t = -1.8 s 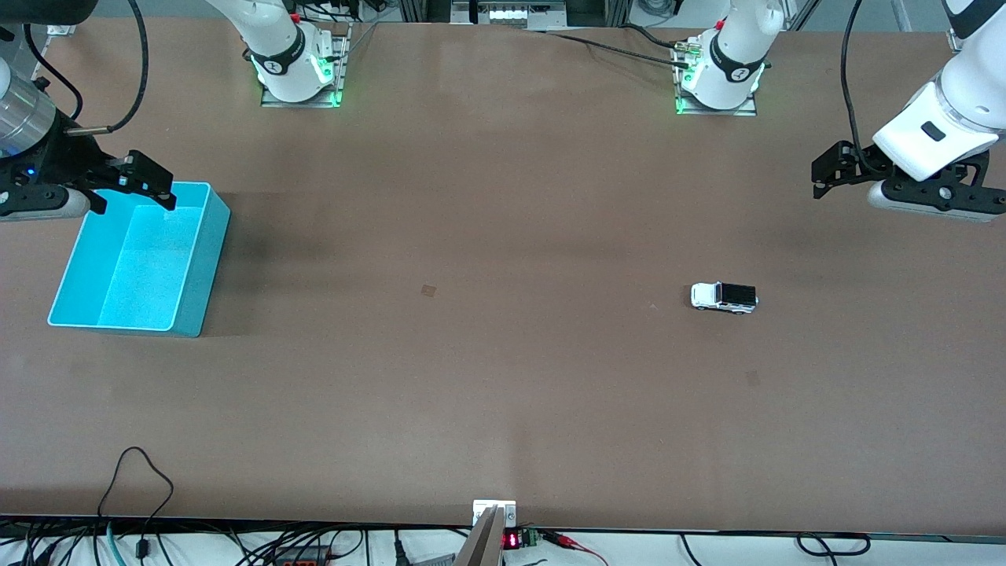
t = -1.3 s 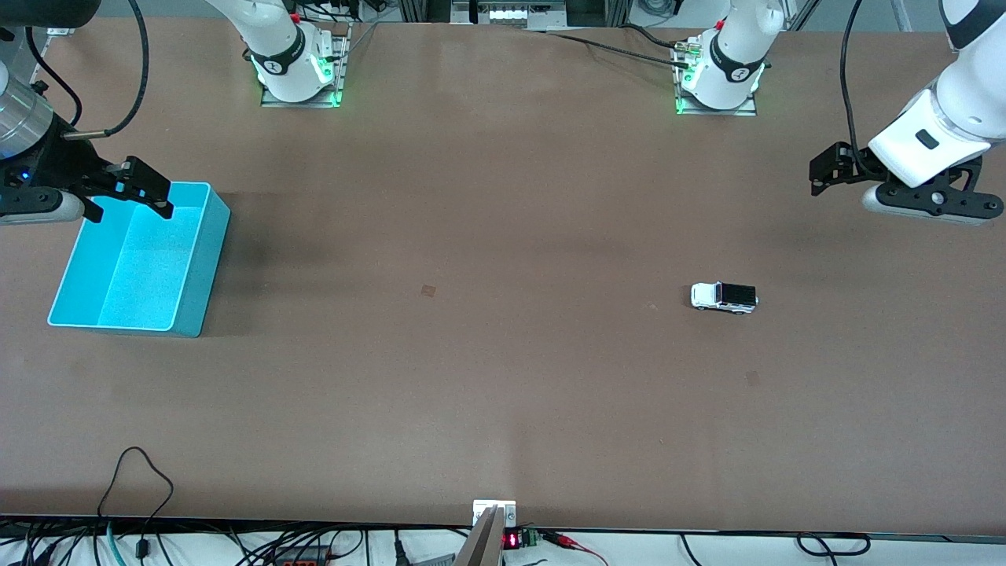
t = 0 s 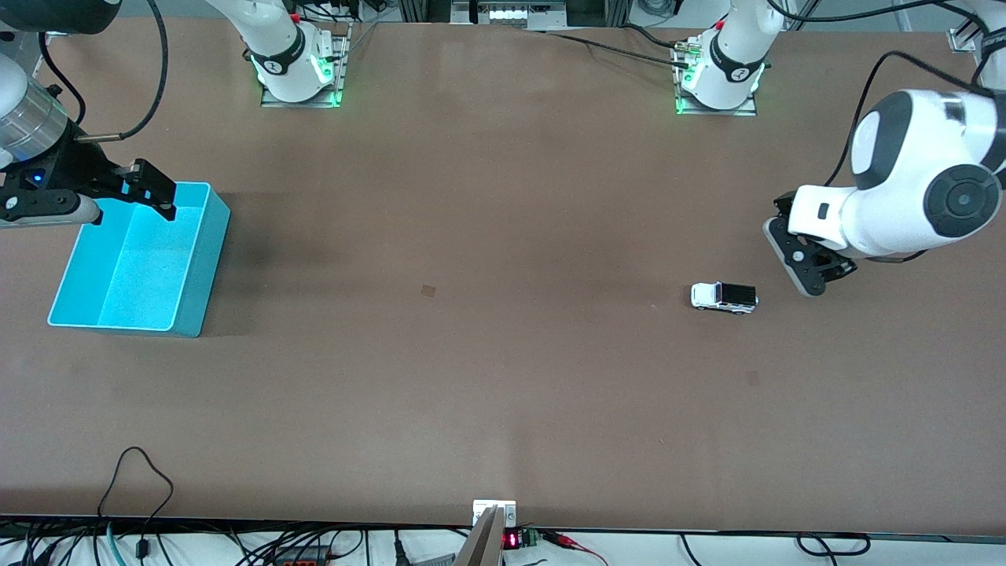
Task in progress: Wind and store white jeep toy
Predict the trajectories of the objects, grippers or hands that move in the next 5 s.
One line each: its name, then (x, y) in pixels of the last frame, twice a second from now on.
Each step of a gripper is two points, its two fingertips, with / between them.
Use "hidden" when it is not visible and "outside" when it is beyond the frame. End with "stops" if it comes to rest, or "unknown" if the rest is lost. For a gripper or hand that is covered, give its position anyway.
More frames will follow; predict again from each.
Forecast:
white toy jeep with black roof: (725, 297) (725, 297) (725, 297) (725, 297) (726, 297) (737, 296) (768, 294) (798, 292) (811, 290) (813, 290) (789, 289)
robot's left gripper: (778, 218)/(806, 261) (762, 254)/(772, 297) (738, 272)/(744, 311) (730, 279)/(734, 312) (731, 285)/(734, 306) (739, 283)/(742, 305) (777, 283)/(780, 304) (810, 281)/(813, 302) (823, 280)/(827, 301) (822, 265)/(826, 299) (840, 255)/(844, 298)

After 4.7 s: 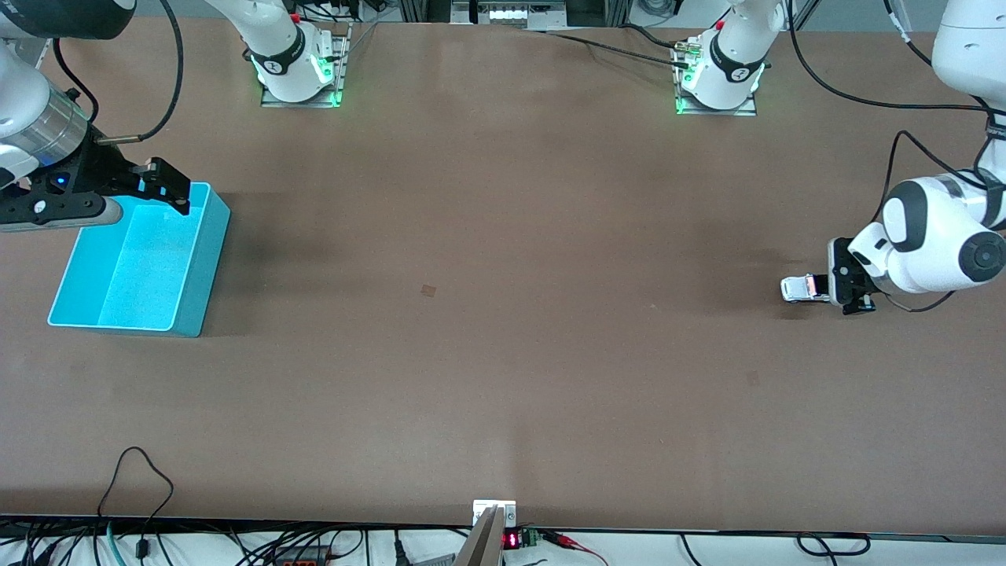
white toy jeep with black roof: (814, 289) (767, 289) (705, 289) (606, 289) (501, 289) (401, 288) (315, 288) (257, 288) (243, 288) stops
robot's left gripper: (832, 258)/(835, 299) (843, 249)/(851, 293) (844, 226)/(868, 268) (814, 218)/(862, 246) (840, 245)/(902, 251) (845, 213)/(908, 217) (829, 205)/(892, 211) (827, 199)/(891, 205) stops
robot's right gripper: (118, 215)/(184, 210) (118, 215)/(184, 210) (118, 215)/(184, 210) (118, 215)/(184, 210) (118, 215)/(184, 210) (118, 215)/(184, 210) (118, 215)/(184, 210) (138, 228)/(199, 218) (162, 259)/(206, 222) (187, 296)/(213, 253) (226, 307)/(244, 268)

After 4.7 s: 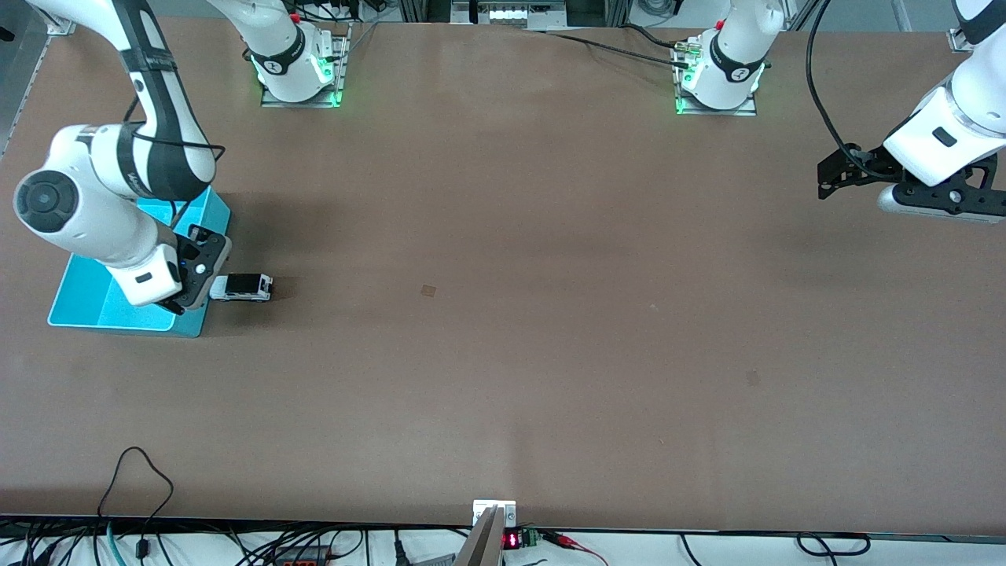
white toy jeep with black roof: (242, 288) (242, 288) (242, 288) (240, 290) (224, 300) (192, 300) (162, 270) (153, 252) (163, 243) (175, 241) (174, 242)
robot's right gripper: (200, 302)/(222, 260) (231, 306)/(248, 267) (235, 304)/(251, 267) (241, 297)/(249, 276) (220, 314)/(231, 292) (179, 313)/(199, 292) (149, 274)/(176, 267) (134, 253)/(161, 255) (151, 247)/(174, 251) (162, 243)/(184, 247) (145, 243)/(185, 250)

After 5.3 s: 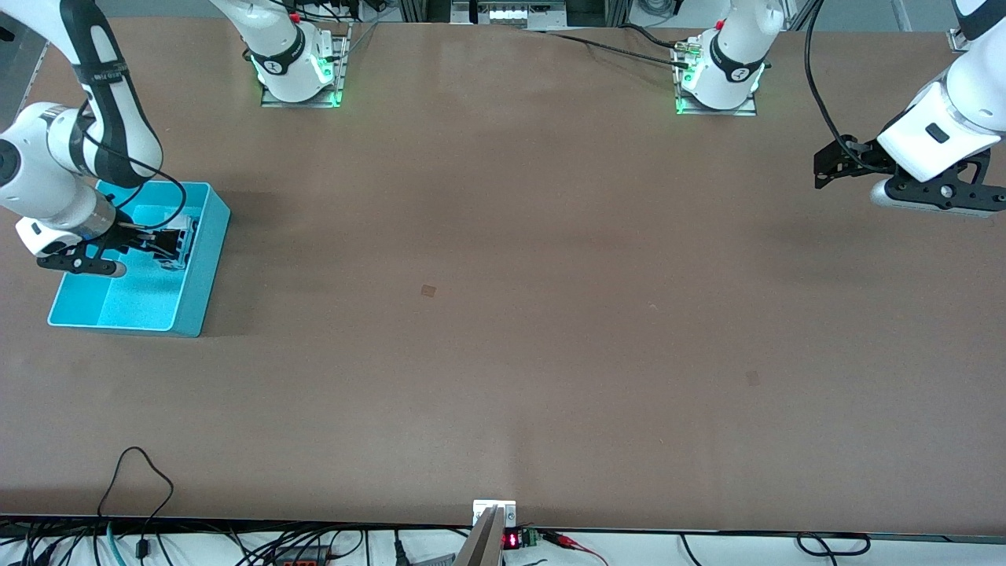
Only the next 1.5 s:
robot's right gripper: (128, 250)/(171, 255) (93, 247)/(145, 248) (62, 252)/(122, 251) (62, 229)/(123, 227)

